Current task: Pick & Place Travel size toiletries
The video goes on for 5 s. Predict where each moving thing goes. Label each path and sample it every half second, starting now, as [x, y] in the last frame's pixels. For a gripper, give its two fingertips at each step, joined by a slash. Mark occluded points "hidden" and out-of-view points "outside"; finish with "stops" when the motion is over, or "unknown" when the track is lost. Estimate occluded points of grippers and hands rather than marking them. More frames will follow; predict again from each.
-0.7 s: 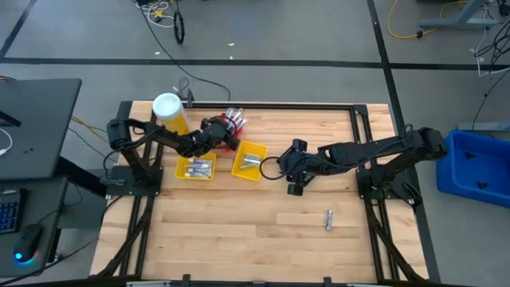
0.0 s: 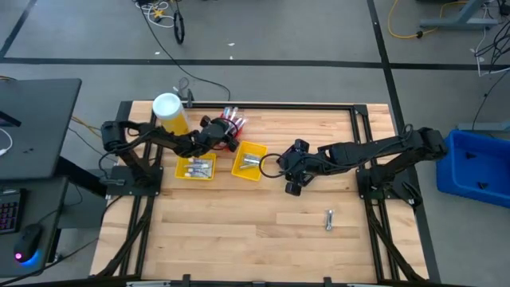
small silver toiletry tube: [329, 220] [329, 220] [329, 220] [329, 220] [329, 220] [329, 220] [330, 219] [331, 218] hidden [250, 159] [250, 159]
robot's left gripper: [229, 124]/[234, 128] [235, 125]/[240, 130] [242, 145]/[245, 151] stops
robot's right gripper: [280, 172]/[282, 164] [287, 184]/[288, 177] [309, 205]/[312, 198] [328, 218]/[335, 216] [326, 219]/[333, 218] [326, 220]/[334, 219] [329, 219]/[333, 219] [318, 218]/[320, 217] [272, 198]/[273, 196] [263, 155]/[265, 152] [256, 157]/[257, 155]

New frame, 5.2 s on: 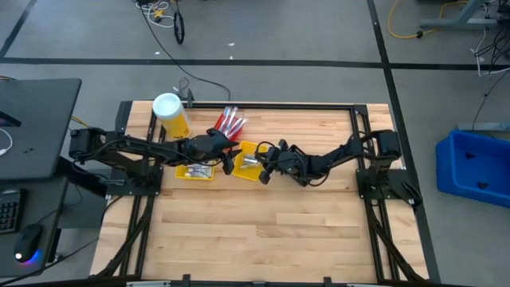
robot's left gripper: [239, 144]/[242, 150] [239, 144]/[242, 150] [239, 144]/[242, 150] [239, 153]/[241, 161] [215, 163]/[215, 172] [202, 163]/[202, 172] [195, 165]/[194, 174] stops
robot's right gripper: [256, 157]/[257, 154] [254, 160]/[257, 155] [253, 163]/[257, 155] [268, 163]/[268, 160] [293, 174]/[293, 174] [310, 173]/[310, 173] [325, 169]/[325, 169] [328, 171]/[328, 171] [323, 180]/[323, 180] [326, 191]/[326, 191] [325, 191]/[325, 191]

